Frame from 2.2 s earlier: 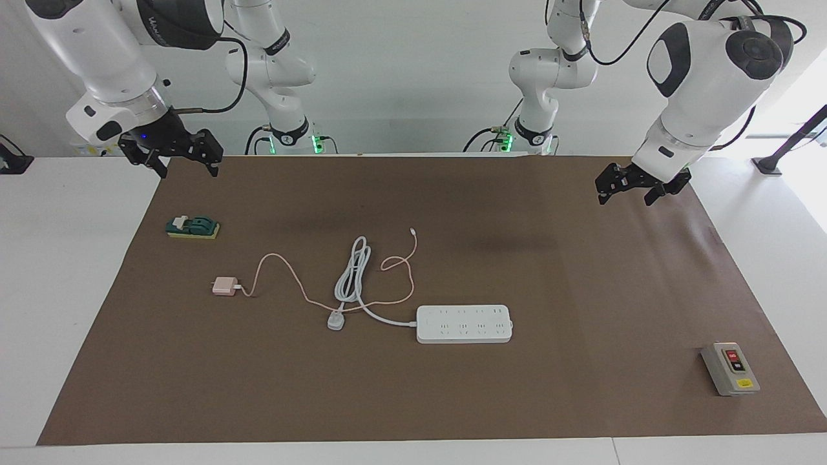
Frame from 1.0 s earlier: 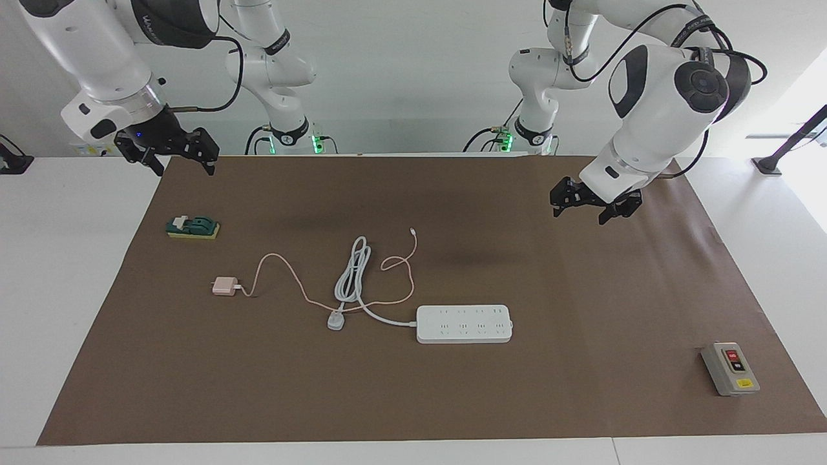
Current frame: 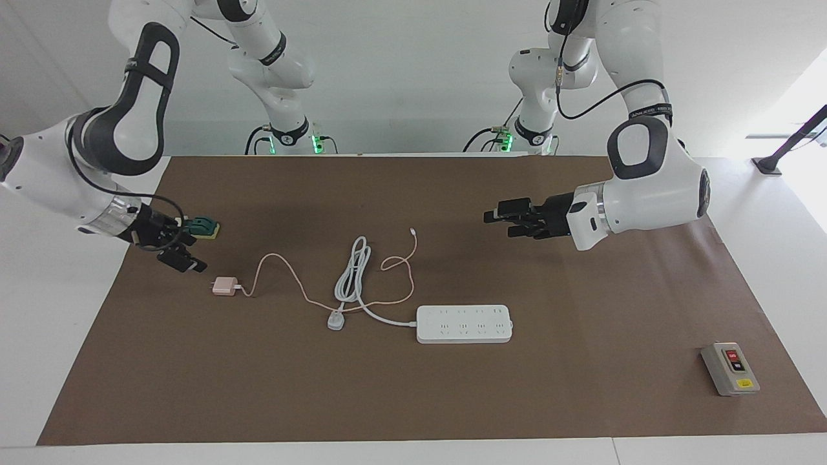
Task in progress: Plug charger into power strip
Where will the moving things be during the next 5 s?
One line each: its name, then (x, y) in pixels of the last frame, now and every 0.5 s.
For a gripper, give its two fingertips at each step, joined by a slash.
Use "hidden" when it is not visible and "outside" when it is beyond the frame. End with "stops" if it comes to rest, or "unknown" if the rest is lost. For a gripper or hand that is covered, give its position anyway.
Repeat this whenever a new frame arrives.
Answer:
pink charger with cable: (225, 287) (225, 287) (225, 287) (226, 284) (227, 277) (231, 278) (257, 282) (305, 280) (366, 276) (409, 273) (434, 269)
robot's left gripper: (490, 219)/(512, 232) (483, 227)/(494, 246) (485, 237)/(487, 258) (477, 251)/(474, 270) (463, 249)/(459, 266) stops
robot's right gripper: (193, 243)/(204, 267) (205, 264)/(203, 292) (217, 264)/(212, 293) (229, 264)/(225, 292) (231, 268)/(228, 288) (233, 272)/(231, 287) (262, 279)/(263, 295) (302, 274)/(304, 293) (367, 272)/(370, 291) (415, 266)/(419, 285) (438, 263)/(442, 282)

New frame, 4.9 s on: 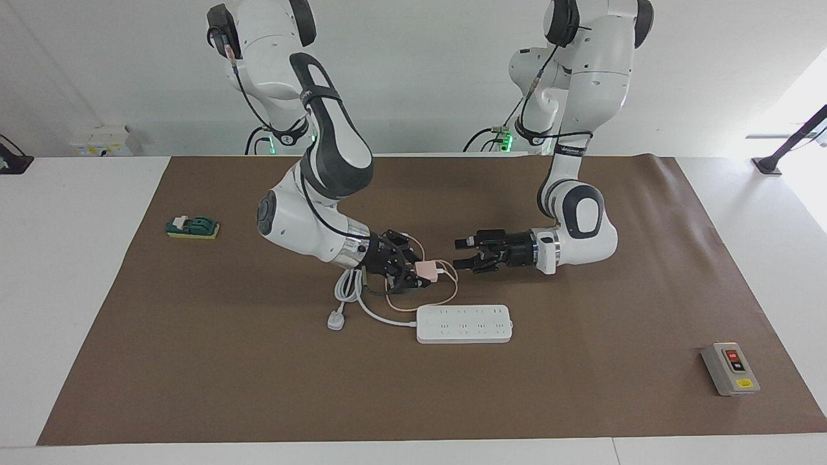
pink charger with cable: (426, 270) (454, 267) stops
robot's left gripper: (458, 247)/(456, 266) (461, 249)/(459, 268) (478, 254)/(475, 272) (524, 245)/(520, 265) (527, 245)/(522, 266) (510, 269)/(506, 292) (469, 276)/(467, 298) (457, 266)/(456, 286) (467, 257)/(464, 278) stops
robot's right gripper: (429, 264)/(433, 282) (450, 261)/(454, 279) stops

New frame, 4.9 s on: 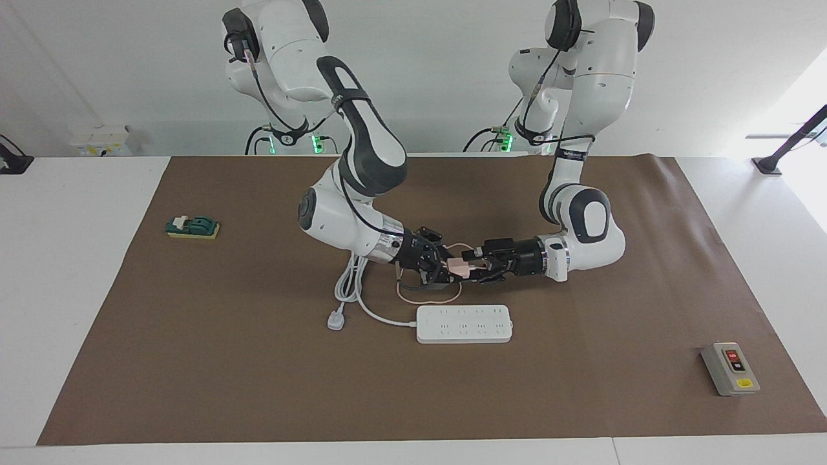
pink charger with cable: (457, 267) (457, 267) (457, 267) (459, 268) (460, 268) (462, 270) (464, 270) (486, 270) (534, 246) (593, 220) (609, 222)
robot's left gripper: (465, 258)/(462, 277) (466, 259)/(462, 277) (459, 265)/(458, 274) (459, 267)/(457, 274) (460, 268)/(459, 274) (462, 268)/(460, 275) (464, 269)/(463, 276) (484, 269)/(486, 276) (538, 241)/(545, 247) (585, 220)/(596, 223) (618, 232)/(631, 233)
robot's right gripper: (455, 261)/(459, 279) (455, 261)/(459, 279) (455, 260)/(459, 279) (455, 260)/(459, 279) (451, 252)/(457, 285) (446, 255)/(452, 288) (417, 258)/(423, 292) (354, 250)/(366, 281) (285, 232)/(307, 255) (233, 221)/(266, 234) (197, 216)/(237, 221)

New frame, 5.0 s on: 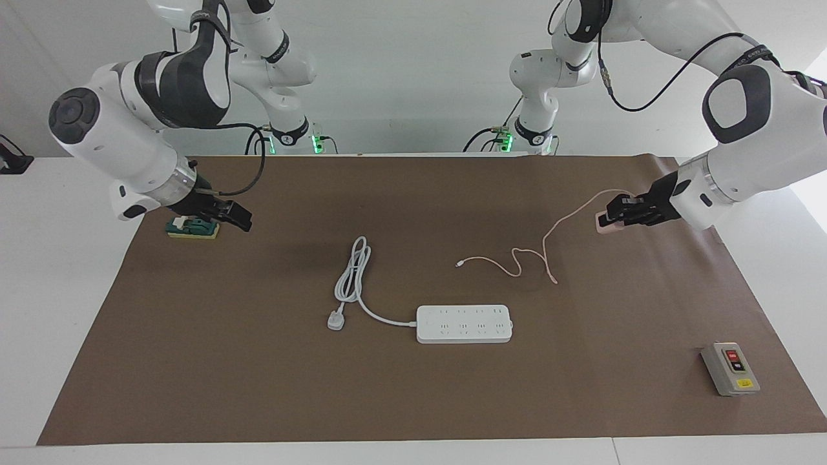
pink charger with cable: (609, 222) (620, 234) (628, 240) (605, 249) (556, 275) (523, 287) (508, 263) (501, 281) (504, 304) stops
robot's left gripper: (618, 232)/(630, 233) (627, 238)/(638, 234) (624, 243)/(635, 237) (608, 254)/(614, 243) (547, 292)/(547, 278) (523, 301)/(520, 288) (513, 261)/(512, 247) (506, 303)/(504, 290) (515, 319)/(512, 305) (510, 316)/(507, 303) (507, 314)/(504, 301)
robot's right gripper: (197, 216)/(237, 221) (179, 205)/(223, 205) (170, 190)/(217, 187) (168, 182)/(215, 179) (155, 172)/(205, 171) (154, 163)/(204, 163) stops

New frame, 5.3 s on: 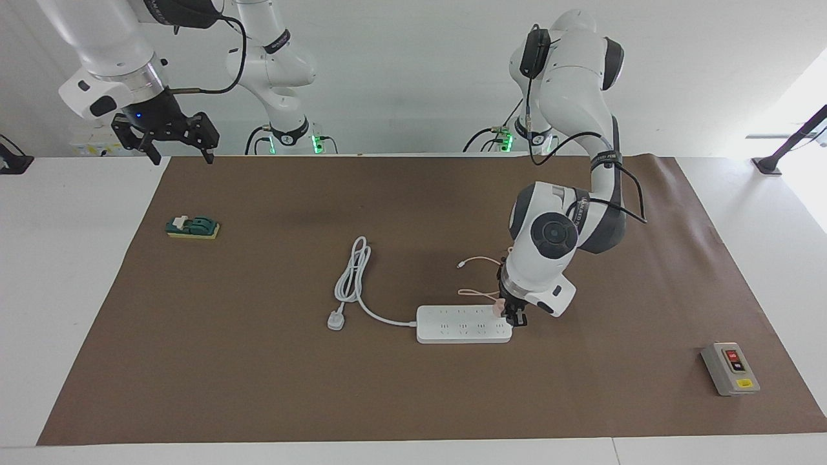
robot's left gripper: (504, 313)/(501, 300) (504, 313)/(501, 300) (503, 313)/(500, 300) (502, 314)/(499, 301) (516, 324)/(507, 294) (576, 302)/(571, 264) (633, 274)/(654, 246) (641, 255)/(681, 247) (623, 228)/(662, 222) (609, 199)/(648, 196) (614, 195)/(653, 191)

